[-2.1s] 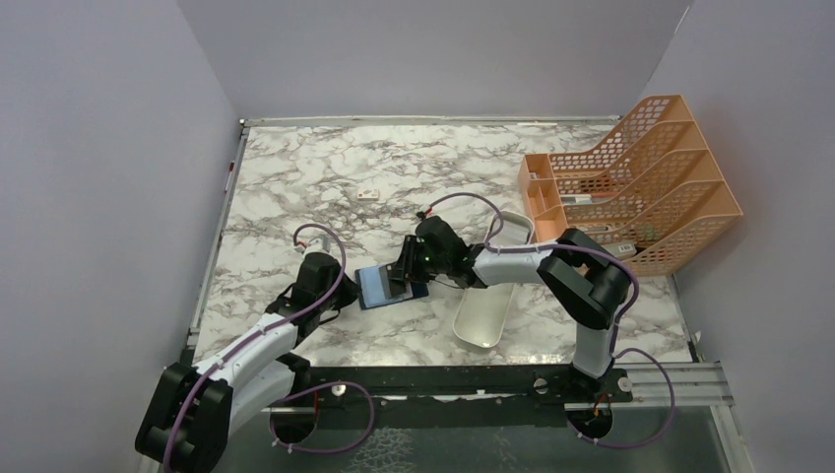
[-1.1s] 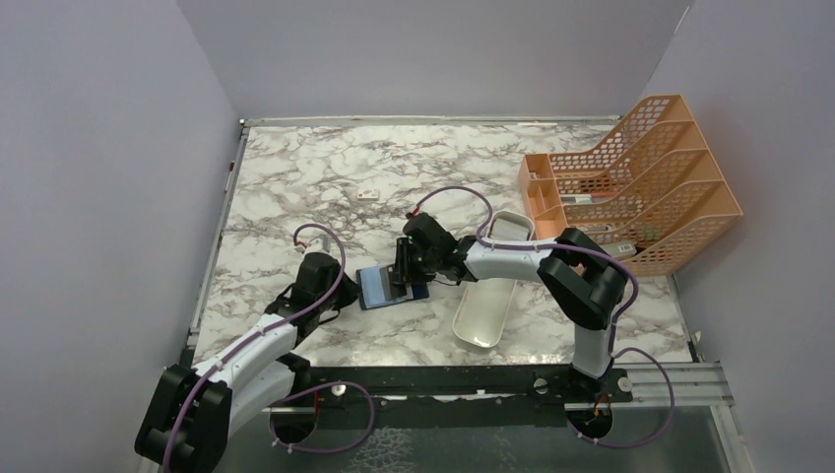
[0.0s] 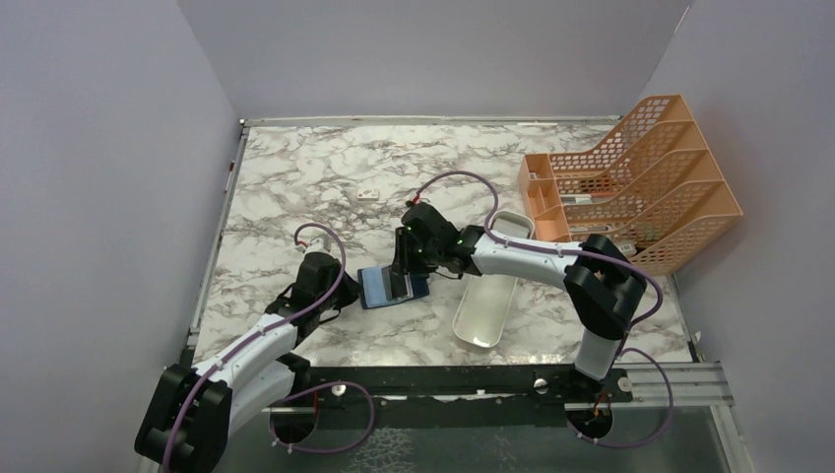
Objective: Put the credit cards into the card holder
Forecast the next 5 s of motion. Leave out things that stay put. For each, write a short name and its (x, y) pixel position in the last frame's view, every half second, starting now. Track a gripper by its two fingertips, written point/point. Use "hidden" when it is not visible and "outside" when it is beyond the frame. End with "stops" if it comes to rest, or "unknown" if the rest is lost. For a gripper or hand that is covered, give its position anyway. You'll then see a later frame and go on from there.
robot's left gripper: (361, 286)/(361, 286) (361, 286)/(361, 286) (362, 287)/(362, 287) (362, 286)/(362, 286) (362, 286)/(362, 286) (362, 286)/(362, 286) (363, 286)/(363, 286) (366, 277)/(366, 277) (364, 278)/(375, 272) (363, 282)/(381, 275) (384, 278)/(387, 277)
robot's right gripper: (393, 270)/(406, 269) (390, 273)/(403, 271) (387, 278)/(398, 277) (379, 280)/(389, 279) (386, 277)/(399, 276) (387, 278)/(401, 277) (385, 284)/(392, 283) (387, 284)/(396, 283) (396, 277)/(400, 277) (405, 282)/(408, 281) (404, 281)/(407, 281)

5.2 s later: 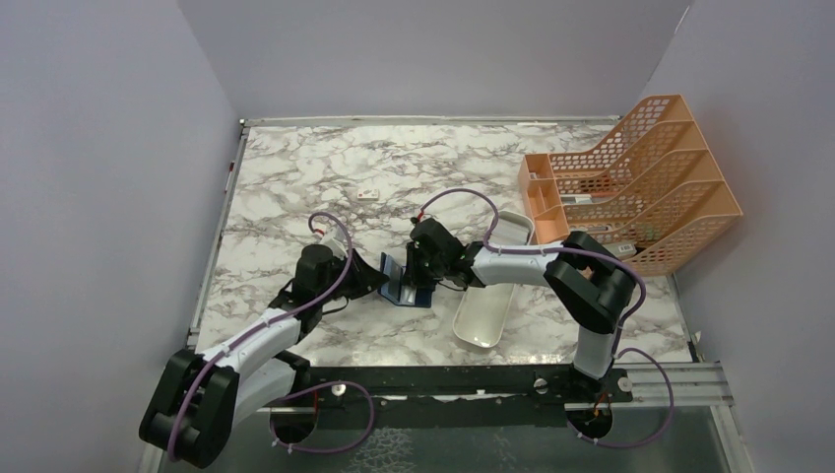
robot's right gripper: (405, 281)/(407, 280) (404, 281)/(406, 281) (402, 282)/(405, 282) (402, 283)/(405, 282) (401, 283)/(404, 283) (400, 283)/(402, 283) (399, 283)/(402, 283) (399, 282)/(406, 281) (396, 268)/(410, 266) (407, 268)/(421, 265) (460, 243)/(475, 235)

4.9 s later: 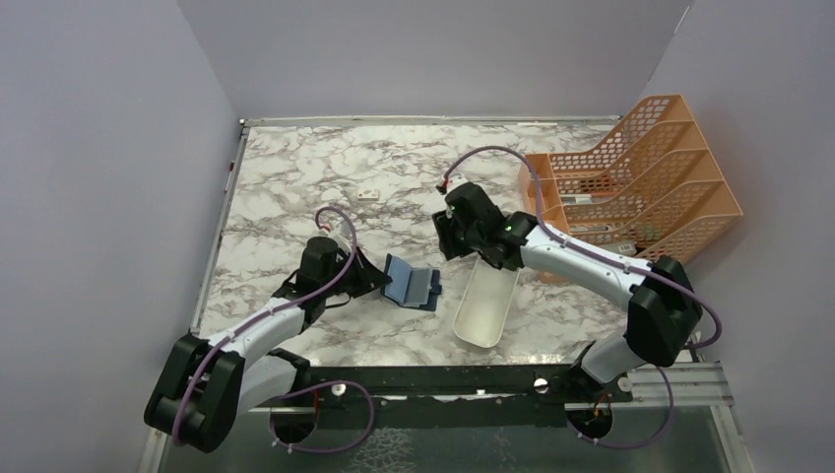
dark credit card: hidden hidden hidden hidden hidden hidden (497, 238) (441, 248) (424, 260) (410, 272) (404, 277)
robot's left gripper: (390, 278)/(390, 278) (382, 279)/(389, 276) (381, 282)/(389, 280) (380, 283)/(388, 281) (379, 283)/(388, 280) (380, 281)/(387, 279) (384, 279)/(384, 279) (384, 279)/(384, 279) (378, 284)/(382, 281) (373, 289)/(375, 288) (371, 291)/(372, 291)
robot's right gripper: (442, 246)/(457, 239) (487, 261)/(499, 246) (493, 259)/(503, 242) (501, 251)/(508, 240) (504, 245)/(507, 240) (503, 247)/(503, 247) (497, 236)/(497, 236) (444, 241)/(444, 241) (413, 274)/(413, 274) stops

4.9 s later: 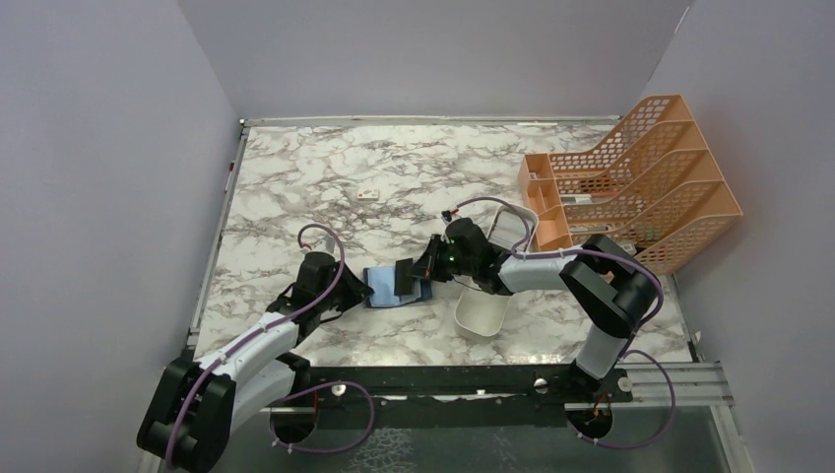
dark credit card: (404, 277) (404, 281) (402, 284) (400, 284) (399, 284) (398, 285) (394, 285) (386, 286) stops
robot's left gripper: (371, 291)/(372, 290) (370, 292)/(371, 291) (370, 292)/(371, 291) (370, 292)/(371, 291) (370, 292)/(371, 291) (370, 291)/(371, 291) (370, 292)/(372, 291) (371, 291)/(375, 288) (372, 290)/(377, 287) (366, 283)/(376, 279) (362, 270)/(377, 264)
robot's right gripper: (409, 273)/(409, 273) (408, 277)/(408, 277) (407, 280)/(407, 280) (404, 282)/(404, 282) (397, 281)/(402, 282) (406, 278)/(413, 279) (400, 285)/(402, 285) (392, 287)/(395, 287) (392, 286)/(398, 286) (409, 265)/(421, 261) (467, 234)/(484, 223)

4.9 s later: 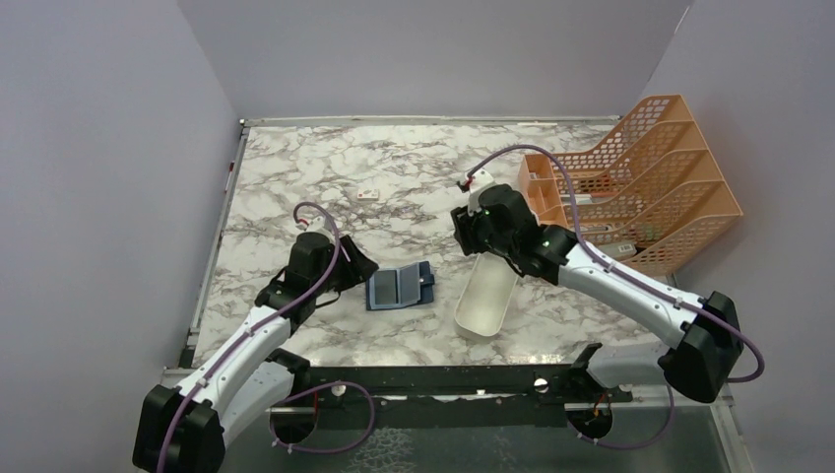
black credit card with gold chip: hidden hidden hidden hidden hidden hidden (470, 225) (436, 239) (419, 245) (414, 253) (400, 267)
robot's left gripper: (362, 271)/(376, 265) (360, 268)/(385, 261) (356, 263)/(383, 257) (352, 262)/(379, 257) (351, 262)/(378, 256) (356, 263)/(380, 257) (388, 251)/(402, 249) (399, 241)/(405, 241) (404, 241)/(407, 240) (407, 246)/(407, 246) (395, 264)/(395, 264)
robot's right gripper: (457, 234)/(473, 225) (490, 246)/(503, 231) (501, 252)/(512, 237) (505, 245)/(510, 238) (510, 238)/(511, 238) (507, 235)/(507, 235) (472, 220)/(472, 220) (436, 246)/(436, 246) (428, 245)/(428, 245) (423, 250)/(424, 251) (425, 243)/(436, 242)

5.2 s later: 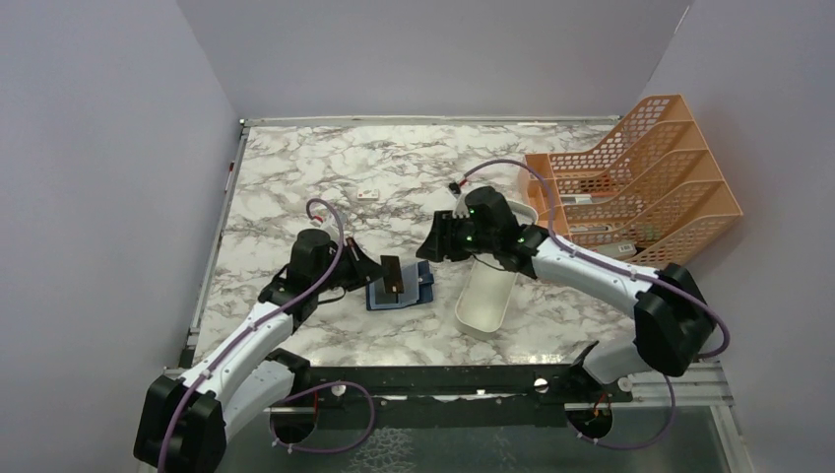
robot's right gripper: (417, 254)/(431, 252) (417, 274)/(425, 271) stops

